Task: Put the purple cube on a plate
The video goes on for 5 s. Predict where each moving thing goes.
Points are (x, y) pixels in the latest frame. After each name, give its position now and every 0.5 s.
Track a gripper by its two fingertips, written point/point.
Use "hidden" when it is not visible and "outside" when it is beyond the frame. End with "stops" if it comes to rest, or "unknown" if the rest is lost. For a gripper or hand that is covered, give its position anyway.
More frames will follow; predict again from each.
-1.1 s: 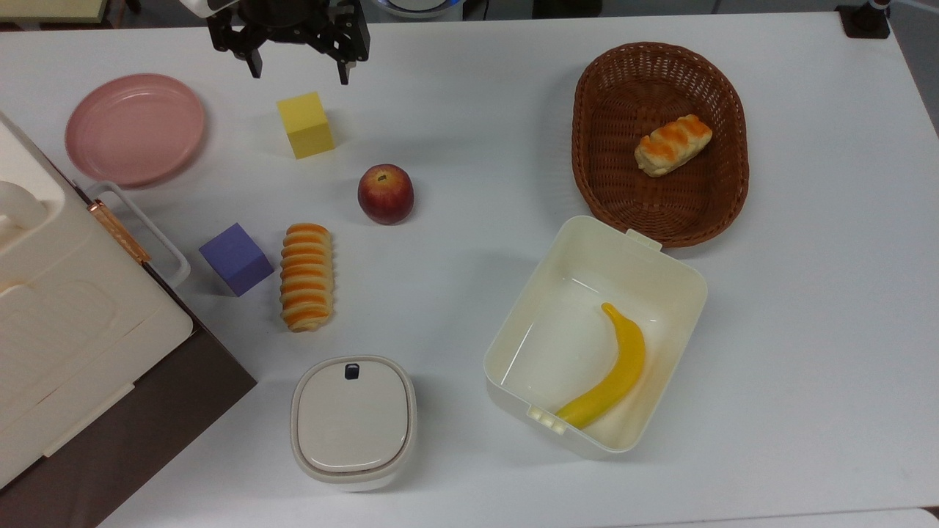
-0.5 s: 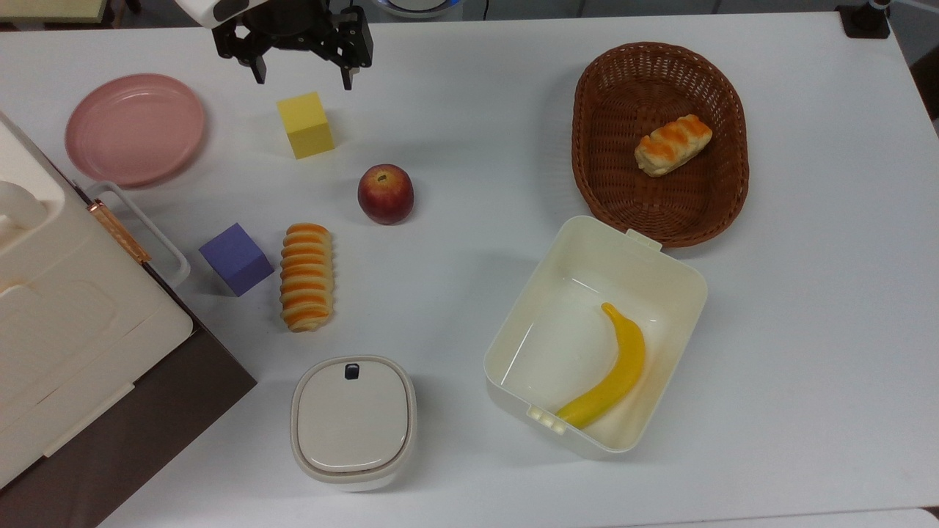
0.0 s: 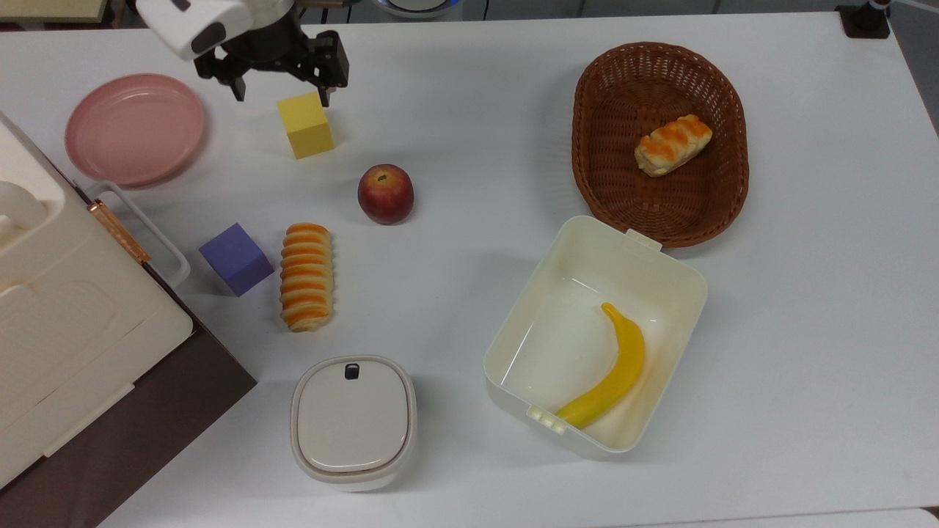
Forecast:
purple cube: (236, 260) (236, 260) (236, 260) (236, 260) (236, 260) (236, 260) (236, 260) (237, 260) (238, 263) (214, 237) (173, 169)
gripper: (244, 95)/(321, 99) (240, 106)/(314, 99) (277, 106)/(340, 91) (284, 127)/(344, 113) (253, 170)/(317, 174) (203, 203)/(246, 239) (211, 217)/(237, 262) (224, 231)/(248, 276) (242, 249)/(263, 280) (211, 231)/(242, 251) (164, 159)/(203, 168)

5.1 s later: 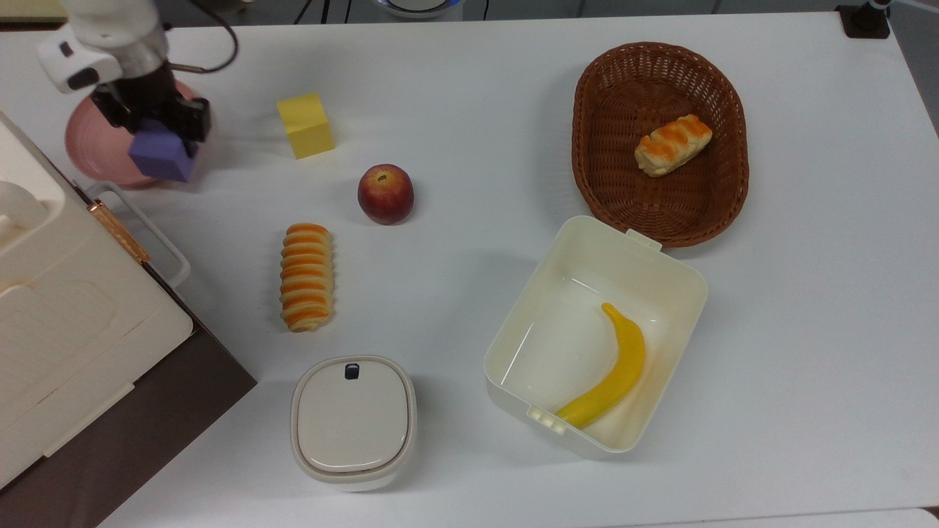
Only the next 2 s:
purple cube: (163, 151) (125, 119) (134, 123) stops
gripper: (151, 147)/(191, 154) (106, 112)/(149, 117) (104, 109)/(165, 114) (146, 128)/(214, 137) (264, 115)/(340, 127)

